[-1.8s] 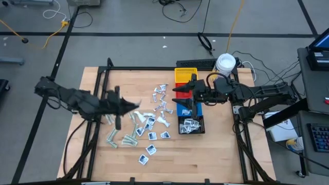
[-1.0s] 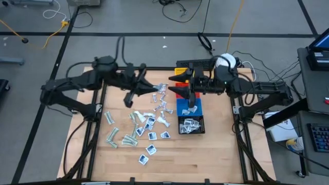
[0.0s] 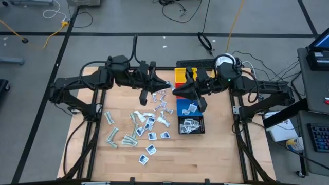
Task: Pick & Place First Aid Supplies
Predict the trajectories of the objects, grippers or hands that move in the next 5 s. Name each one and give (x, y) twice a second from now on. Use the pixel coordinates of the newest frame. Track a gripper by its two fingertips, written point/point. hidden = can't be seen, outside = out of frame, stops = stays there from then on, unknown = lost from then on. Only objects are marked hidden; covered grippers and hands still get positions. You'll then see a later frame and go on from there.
square blue and white wipe packet: (170, 85) (170, 86) (171, 87) (172, 86) (174, 87) (182, 91) (187, 98) (188, 109) (188, 112) stops
robot's left gripper: (171, 86)/(171, 86) (170, 88)/(170, 88) (170, 87)/(170, 87) (170, 87)/(170, 87) (170, 89)/(170, 89) (157, 89)/(156, 96) (156, 89)/(155, 96) (156, 89)/(155, 96) (156, 89)/(155, 97) (154, 90)/(154, 97) (148, 114)/(146, 122)
robot's right gripper: (173, 93)/(173, 93) (174, 93)/(173, 88) (177, 93)/(175, 83) (172, 90)/(171, 82) (172, 88)/(172, 87) (184, 88)/(184, 88) (188, 97)/(188, 97) (188, 108)/(188, 107) (183, 106)/(184, 99) (169, 95)/(171, 87) (170, 99)/(170, 89)

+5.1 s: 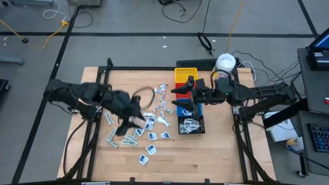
square blue and white wipe packet: (143, 160) hidden hidden hidden hidden hidden (153, 121) (162, 110) (170, 99) (177, 90) (178, 91)
robot's left gripper: (145, 121)/(142, 129) (142, 145)/(138, 152) (146, 158)/(142, 164) (146, 161)/(144, 165) (146, 163)/(145, 163) (149, 157)/(149, 157) (150, 114)/(150, 114) (142, 82)/(142, 82) (167, 84)/(167, 84) (177, 86)/(177, 86) (177, 83)/(177, 84)
robot's right gripper: (172, 101)/(171, 91) (181, 104)/(179, 93) (183, 106)/(180, 95) (183, 107)/(180, 96) (184, 110)/(181, 99) (183, 110)/(181, 99) (181, 102)/(180, 91) (178, 90)/(178, 81) (174, 92)/(171, 82) (176, 96)/(173, 87) (175, 93)/(175, 93)

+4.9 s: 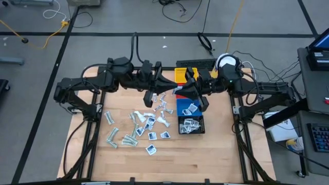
square blue and white wipe packet: (177, 90) (181, 94) (189, 91) (188, 104) (189, 106) stops
robot's left gripper: (178, 85)/(177, 85) (166, 84)/(166, 90) (157, 91)/(157, 97) (156, 92)/(156, 97) (156, 92)/(156, 97) (156, 92)/(156, 97) (157, 91)/(157, 97) (152, 104)/(154, 108) (136, 118)/(141, 121) (129, 124)/(135, 127) (137, 131)/(142, 135)
robot's right gripper: (174, 92)/(174, 92) (180, 94)/(180, 94) (189, 91)/(189, 91) (189, 102)/(189, 102) (189, 106)/(189, 105) (186, 108)/(188, 99) (178, 100)/(178, 90) (180, 99)/(178, 89) (182, 104)/(178, 94) (184, 107)/(179, 96) (187, 106)/(182, 95)

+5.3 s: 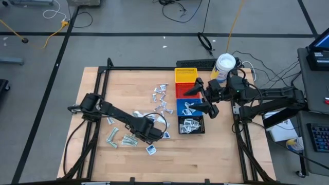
square blue and white wipe packet: hidden hidden hidden hidden (147, 114) (156, 100) (163, 93) (166, 90) (173, 90) (186, 91) (191, 99)
robot's left gripper: (136, 133)/(141, 137) (138, 133)/(142, 136) (140, 134)/(140, 134) (143, 129)/(143, 129) (148, 119)/(148, 119) (158, 103)/(158, 103) (166, 98)/(166, 98) (167, 96)/(167, 96) (167, 94)/(166, 95) (161, 94)/(161, 100) (161, 94)/(161, 100)
robot's right gripper: (189, 106)/(183, 95) (189, 105)/(184, 94) (189, 105)/(184, 93) (190, 105)/(184, 93) (189, 101)/(184, 90) (186, 98)/(182, 89) (173, 90)/(169, 80) (169, 97)/(165, 89) (168, 91)/(168, 91) (189, 91)/(189, 91) (189, 99)/(189, 99)

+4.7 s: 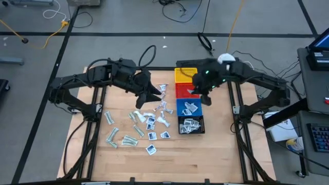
square blue and white wipe packet: (191, 91) (191, 104) (191, 107) stops
square blue and white wipe packet: (151, 126) (151, 126) (151, 126) (151, 126) (151, 126) hidden hidden hidden (153, 116) (149, 99) (153, 92)
robot's left gripper: (161, 94)/(161, 100) (161, 94)/(161, 100) (161, 94)/(161, 100) (150, 101)/(152, 107) (148, 106)/(149, 112) (148, 118)/(148, 124) (150, 126)/(150, 132) (151, 128)/(151, 129) (153, 121)/(153, 121) (152, 99)/(152, 99) (155, 91)/(155, 91)
robot's right gripper: (192, 94)/(192, 94) (188, 104)/(188, 104) (189, 107)/(189, 105) (183, 105)/(184, 96) (176, 93)/(177, 82) (183, 86)/(182, 74) (187, 84)/(186, 72) (188, 86)/(186, 74) (188, 85)/(186, 73) (187, 82)/(186, 71) (180, 90)/(178, 79)

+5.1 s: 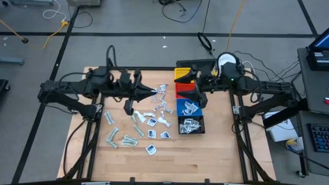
square blue and white wipe packet: (155, 92) (161, 92) (168, 93) (178, 92) hidden hidden (188, 106) stops
robot's left gripper: (157, 92)/(157, 92) (172, 95)/(172, 95) (173, 94)/(173, 94) (166, 93)/(164, 98) (163, 93)/(160, 100) (162, 95)/(159, 102) (162, 95)/(159, 103) (161, 97)/(158, 104) (160, 96)/(159, 103) (147, 109)/(148, 116) (149, 110)/(151, 118)
robot's right gripper: (177, 92)/(175, 81) (175, 101)/(170, 89) (173, 97)/(172, 95) (178, 95)/(178, 95) (189, 92)/(189, 92) (187, 102)/(187, 102) (188, 107)/(188, 104) (177, 104)/(179, 96) (183, 90)/(182, 80) stops

